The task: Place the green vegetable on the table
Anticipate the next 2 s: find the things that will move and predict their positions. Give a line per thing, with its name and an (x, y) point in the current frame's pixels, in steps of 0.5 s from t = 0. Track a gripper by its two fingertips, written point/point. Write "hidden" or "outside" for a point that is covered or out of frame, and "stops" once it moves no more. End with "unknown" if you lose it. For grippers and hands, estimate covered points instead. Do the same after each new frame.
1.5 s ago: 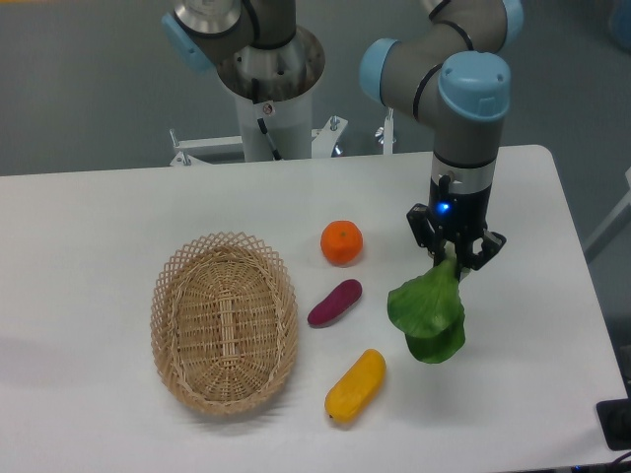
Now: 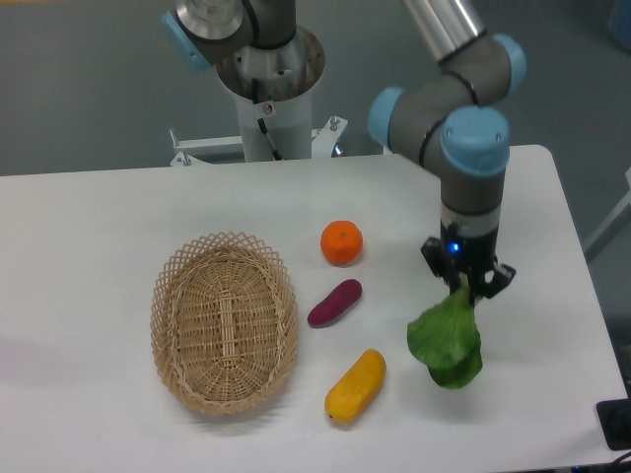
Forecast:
green leafy vegetable: (447, 339) (443, 357) (434, 361) (440, 361) (443, 362)
gripper: (478, 300)/(457, 292) (467, 328)/(448, 318) (464, 328)/(441, 316) (485, 325)/(434, 305) (528, 304)/(469, 289)

